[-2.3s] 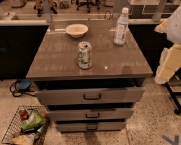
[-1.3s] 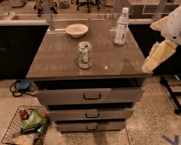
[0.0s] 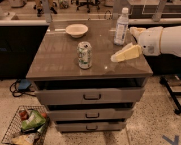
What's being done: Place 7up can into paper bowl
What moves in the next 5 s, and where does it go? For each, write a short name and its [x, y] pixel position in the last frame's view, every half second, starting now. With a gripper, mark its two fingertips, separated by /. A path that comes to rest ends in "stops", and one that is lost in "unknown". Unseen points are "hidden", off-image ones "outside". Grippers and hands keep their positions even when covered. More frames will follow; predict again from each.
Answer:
green and silver 7up can: [85, 55] [85, 55] [85, 55] [85, 55] [85, 55] [84, 54] [83, 54] [83, 54] [79, 47] [71, 29] [65, 19]
robot gripper with yellow fingers: [112, 59]/[131, 29] [107, 60]/[126, 31] [97, 63]/[117, 34] [87, 64]/[105, 39] [79, 61]/[93, 42] [75, 58]/[83, 46] [75, 56]/[80, 48] [75, 56]/[79, 47] [71, 50]/[76, 41] [63, 30]/[68, 22] [56, 20]/[62, 13]

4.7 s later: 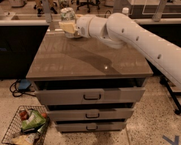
green and silver 7up can: [69, 23] [63, 17] [57, 12] [61, 14] [64, 16] [68, 17] [72, 17] [75, 17] [76, 20] [77, 24] [77, 24]
robot gripper with yellow fingers: [60, 24]/[66, 16] [54, 18]/[61, 11] [49, 12]/[55, 6] [53, 13]/[59, 8] [57, 15]/[63, 10] [61, 16]/[68, 12] [65, 16]/[72, 12] [68, 17]/[74, 13] [70, 20]/[76, 16] [70, 23]/[77, 19] [70, 24]/[76, 19]

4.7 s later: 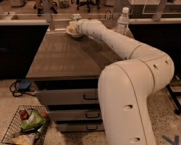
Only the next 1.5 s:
robot gripper with yellow fingers: [70, 24]/[76, 19] [70, 24]/[76, 19] [68, 24]/[78, 19] [66, 25]/[80, 19]

